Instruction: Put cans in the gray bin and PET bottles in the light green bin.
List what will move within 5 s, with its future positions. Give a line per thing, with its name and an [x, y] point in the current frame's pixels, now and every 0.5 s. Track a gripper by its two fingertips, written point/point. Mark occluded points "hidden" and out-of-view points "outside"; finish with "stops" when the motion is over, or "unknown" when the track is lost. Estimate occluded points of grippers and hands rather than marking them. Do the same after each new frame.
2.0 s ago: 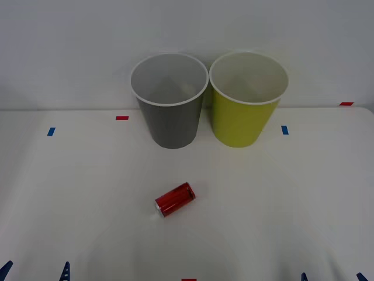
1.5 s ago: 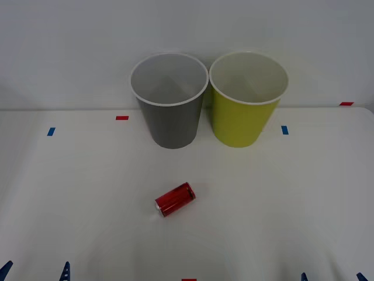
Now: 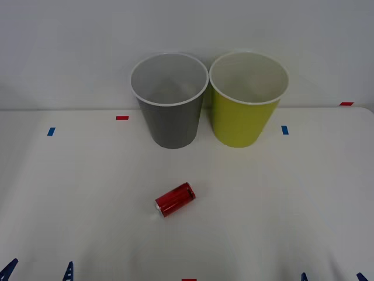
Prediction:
robot's left gripper: [69, 265]/[18, 261] [78, 255]/[33, 241] [96, 249]/[58, 225] [107, 243]/[75, 213] [117, 234]/[89, 202] [114, 225]/[89, 190] [118, 216]/[100, 176] [135, 215]/[119, 174] [148, 211]/[136, 169] [158, 209]/[145, 168] [162, 210]/[149, 170]

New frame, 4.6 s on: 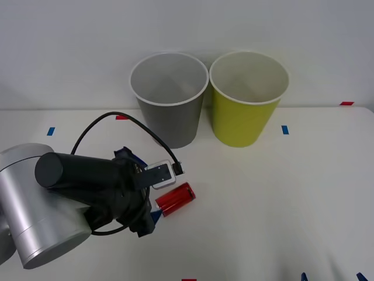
robot's left gripper: [159, 209]/[146, 168] [165, 212]/[152, 171] [181, 210]/[167, 172] [188, 211]/[172, 174] [185, 212]/[170, 176] [193, 213]/[176, 178] [192, 212]/[176, 178] [191, 215]/[174, 182] [193, 215]/[175, 183] stops

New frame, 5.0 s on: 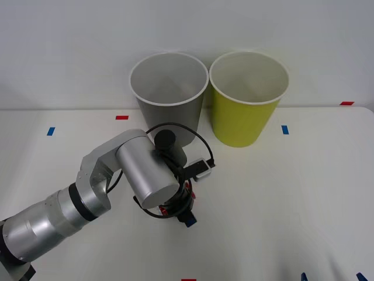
red soda can: [175, 200] [175, 200] [175, 200] [176, 201] [174, 201] [159, 187] [144, 173] [127, 153] [109, 131] [86, 112] [75, 85]
robot's left gripper: [191, 216]/[174, 185] [192, 216]/[174, 185] [191, 211]/[177, 188] [185, 200]/[184, 198] [185, 200]/[184, 198] [175, 189]/[174, 187] [157, 174]/[156, 172] [138, 150]/[136, 148] [122, 122]/[120, 120] [100, 103]/[98, 102] [89, 76]/[86, 74]

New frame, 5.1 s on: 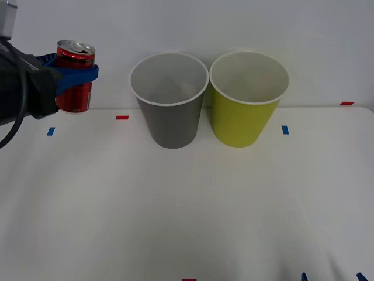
red soda can: [74, 77] [92, 33] [133, 19] [165, 15] [177, 20] [177, 26] [174, 48] [177, 105] hidden hidden hidden
robot's left gripper: [90, 65]/[88, 64] [105, 19]/[102, 18] [145, 9]/[143, 8] [176, 5]/[173, 4] [189, 10]/[187, 10] [183, 17]/[181, 16] [184, 21]/[174, 17] [192, 25]/[157, 12] [192, 28]/[157, 14] [168, 35]/[129, 19] [132, 70]/[90, 56]

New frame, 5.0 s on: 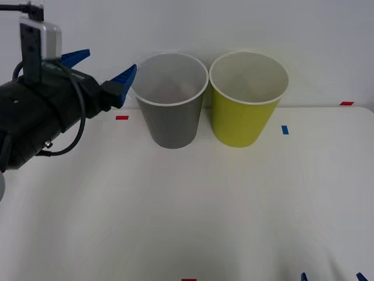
robot's left gripper: [132, 70]/[90, 56] [101, 95]/[61, 81] [85, 109]/[42, 96] [79, 142]/[33, 136] [86, 177]/[43, 171] [88, 207]/[45, 198] [90, 230]/[48, 220] [87, 248]/[41, 241] [83, 265]/[31, 261] [82, 271]/[29, 268] [82, 271]/[29, 268]

